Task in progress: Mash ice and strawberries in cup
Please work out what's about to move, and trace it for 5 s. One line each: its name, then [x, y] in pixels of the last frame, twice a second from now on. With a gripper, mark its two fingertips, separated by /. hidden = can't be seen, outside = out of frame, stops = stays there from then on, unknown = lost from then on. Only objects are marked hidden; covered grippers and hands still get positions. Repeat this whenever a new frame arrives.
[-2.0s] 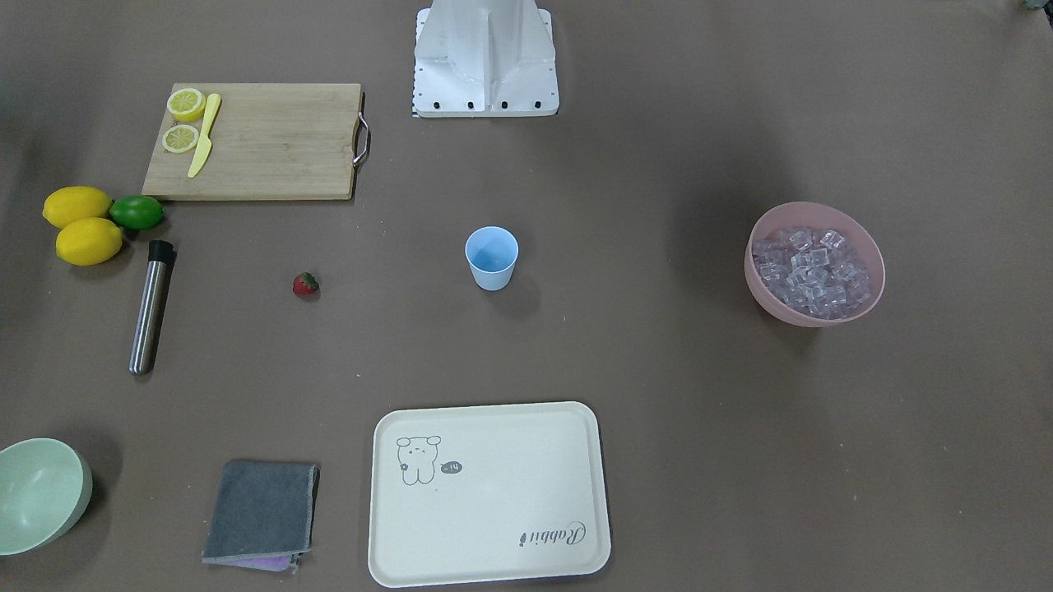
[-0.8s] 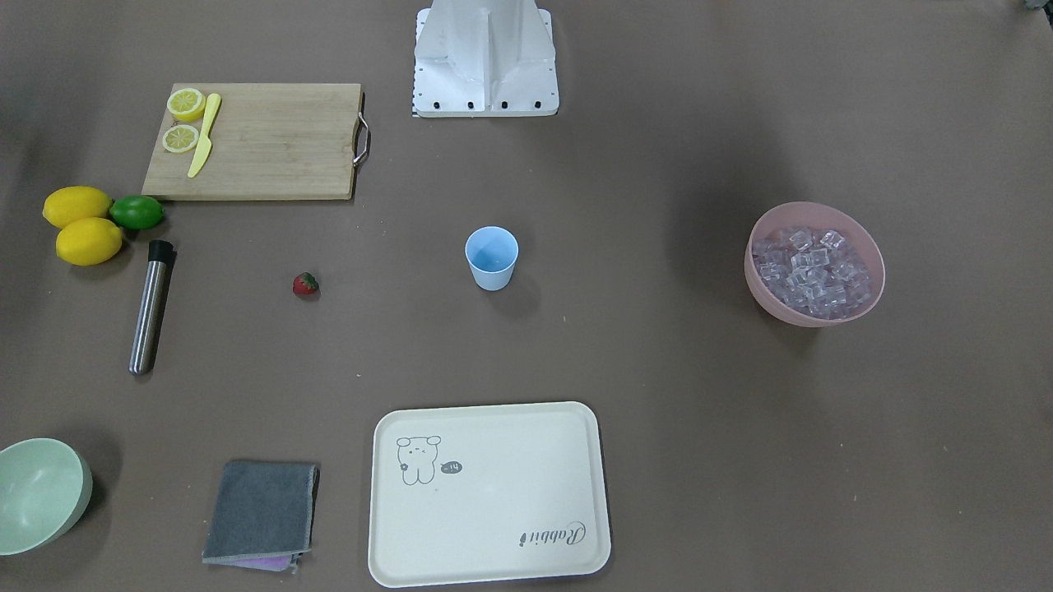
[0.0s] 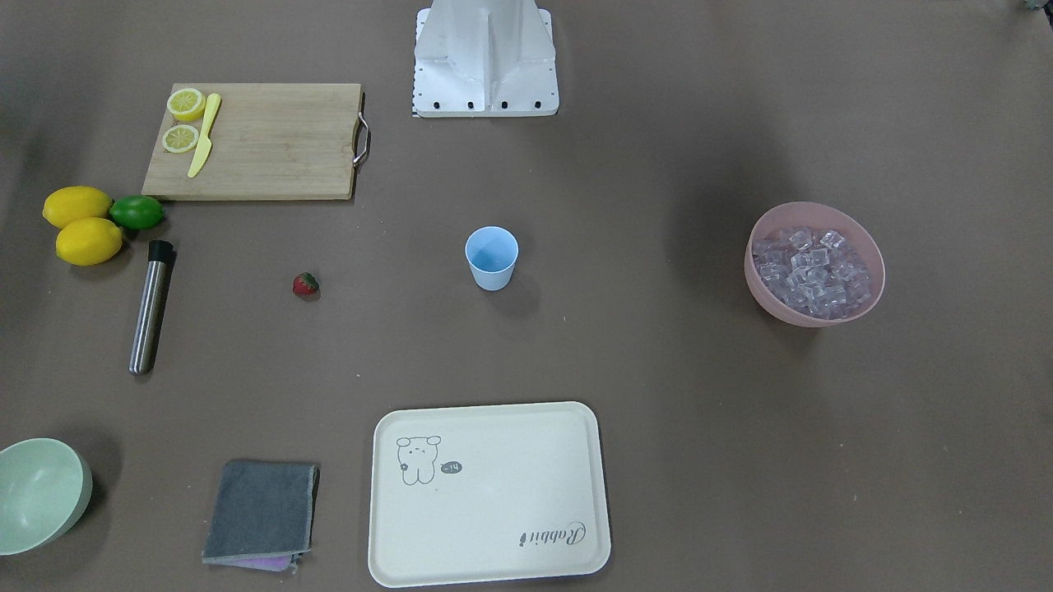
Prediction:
clear ice cube: [816, 258] [816, 258] [816, 258] [816, 258] [816, 258] [816, 258] [816, 258] [816, 258] [817, 255] [792, 246] [685, 236]
robot's left gripper: outside outside outside outside/[1024, 206] [980, 244]/[912, 240] [879, 252]/[819, 250] [845, 259]/[791, 255] [836, 266]/[801, 262] [824, 264]/[807, 261] [823, 251]/[806, 248] [719, 244]/[702, 241]

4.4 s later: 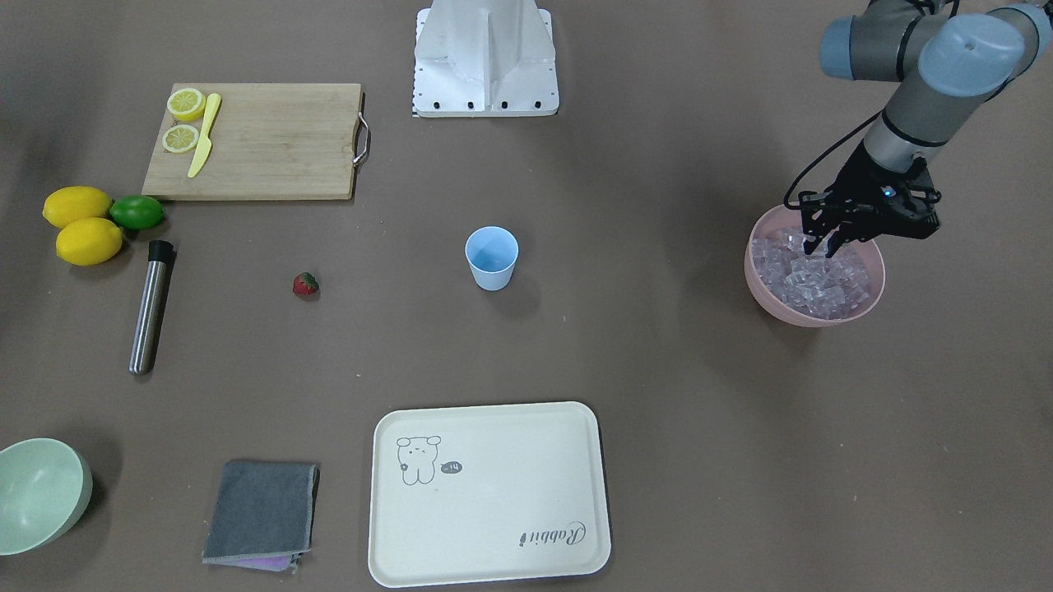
clear ice cube: [819, 248] [712, 238] [605, 229] [498, 219] [492, 251] [490, 264] stops
robot's left gripper: [824, 255]/[807, 252] [761, 246]/[744, 243] [606, 235]/[589, 233] [506, 229]/[489, 228] [501, 235]/[484, 233] [523, 236]/[471, 229] [626, 240]/[564, 234] [780, 236]/[717, 231] [834, 246]/[777, 243] [837, 247]/[785, 246] [817, 241]/[775, 242]

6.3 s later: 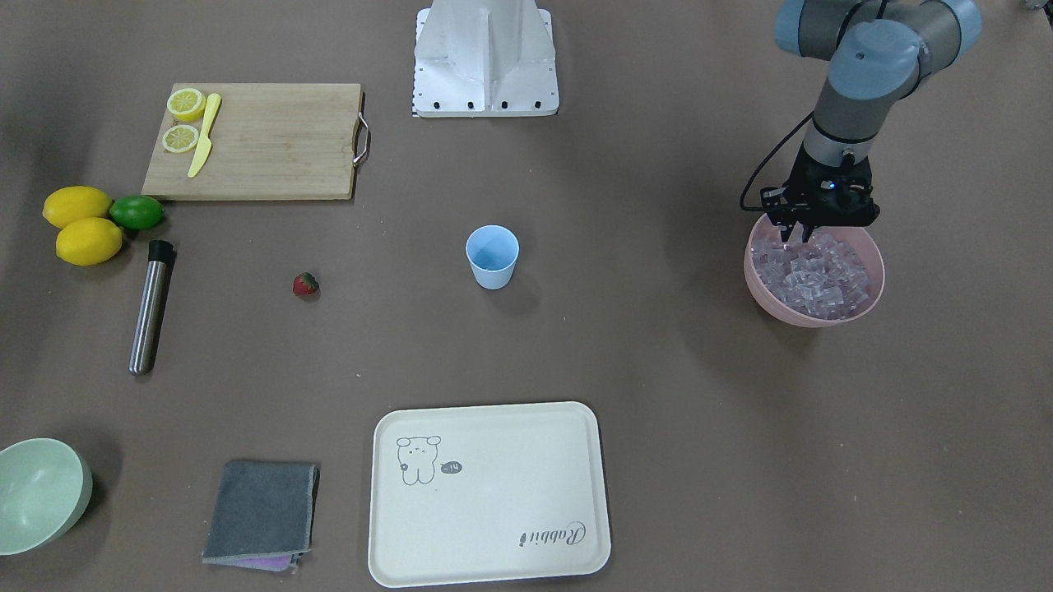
clear ice cube: [795, 235] [696, 230] [597, 224] [518, 223] [498, 234] [498, 243] [497, 253] stops
robot's left gripper: [803, 240]/[787, 239] [782, 230]/[764, 228] [626, 226]/[609, 225] [521, 234]/[504, 232] [506, 240]/[489, 238] [535, 247]/[476, 238] [651, 276]/[589, 257] [809, 271]/[741, 248] [878, 262]/[812, 241] [879, 258]/[816, 241] [862, 257]/[805, 242]

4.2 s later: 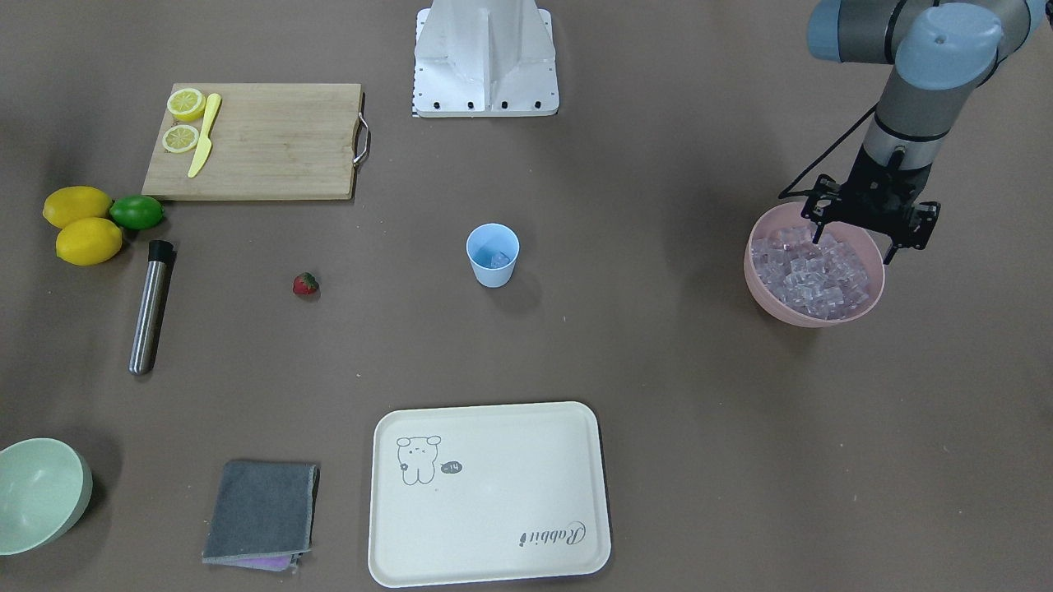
clear ice cube: [836, 252] [836, 252] [836, 252] [836, 252] [836, 252] [836, 250] [836, 247] [815, 244] [694, 237] [589, 233] [533, 237]
robot's left gripper: [884, 261]/[819, 241] [870, 257]/[810, 242] [856, 257]/[804, 244] [856, 256]/[809, 242] [856, 256]/[812, 242] [848, 255]/[815, 244] [838, 254]/[820, 248] [844, 252]/[825, 245] [754, 251]/[734, 244] [586, 237]/[567, 232] [516, 249]/[498, 245]

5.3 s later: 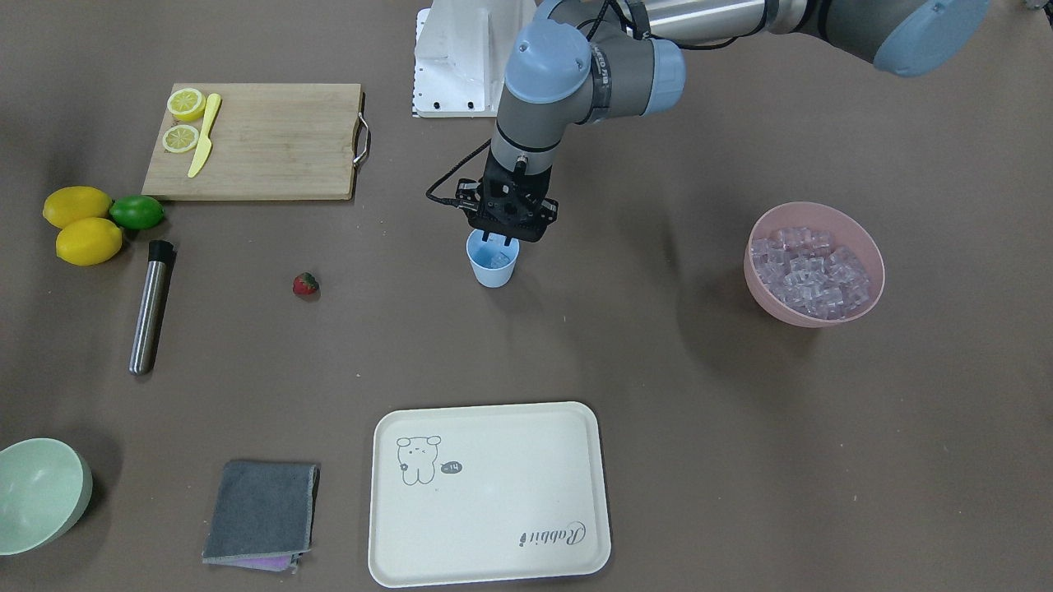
red strawberry: [304, 285] [304, 285] [304, 285] [304, 285] [304, 285] [304, 285] [304, 285] [309, 283] [337, 275] [388, 261] [459, 242]
robot's left gripper: [507, 243]/[490, 239] [516, 240]/[473, 229] [577, 246]/[516, 229] [692, 249]/[630, 231] [805, 251]/[740, 234] [838, 250]/[773, 237] [847, 252]/[782, 239] [849, 252]/[783, 240] [857, 253]/[790, 240] [929, 268]/[858, 252] [940, 275]/[869, 259]
robot's right gripper: outside outside [19, 233]/outside [114, 260]/[52, 269] [259, 269]/[201, 275] [326, 269]/[272, 274] [328, 277]/[285, 281] [319, 285]/[292, 288] [332, 284]/[311, 288] [424, 256]/[403, 259] [494, 235]/[472, 238]

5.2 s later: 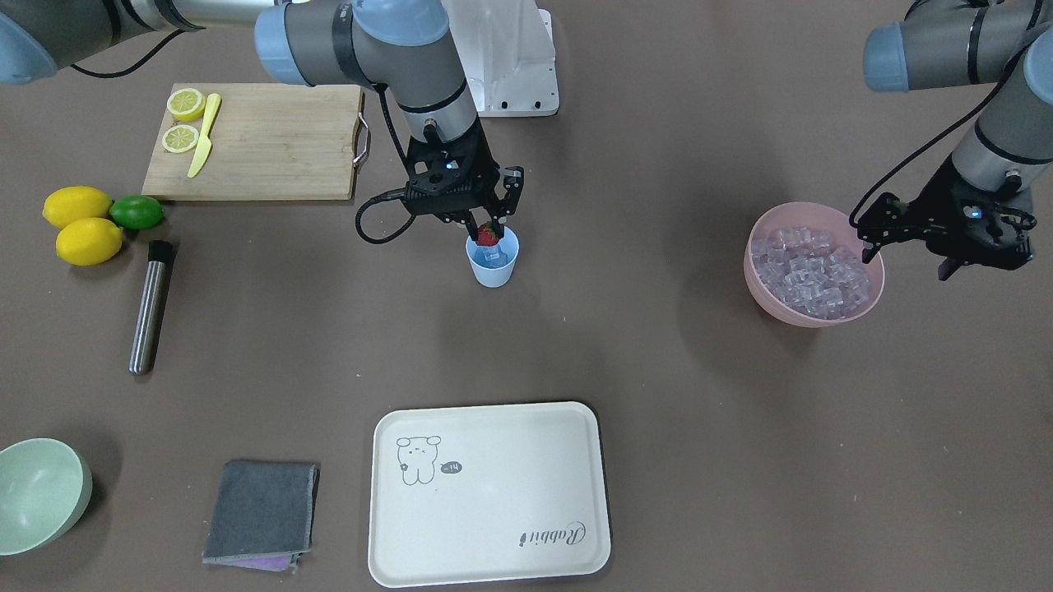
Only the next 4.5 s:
red strawberry: [487, 235] [491, 245] [494, 256] stops
robot's left gripper: [939, 275]/[868, 259] [938, 275]/[867, 260] [938, 275]/[867, 260] [965, 273]/[892, 259] [993, 261]/[919, 247] [1013, 242]/[943, 230] [1044, 216]/[978, 206] outside/[988, 202] stops
robot's right gripper: [501, 237]/[479, 240] [507, 238]/[478, 241] [515, 230]/[454, 236] [410, 258]/[345, 264] [240, 305]/[171, 310] [132, 342]/[60, 344] [137, 359]/[69, 362] [171, 351]/[109, 352] [162, 346]/[126, 347] [161, 342]/[142, 344]

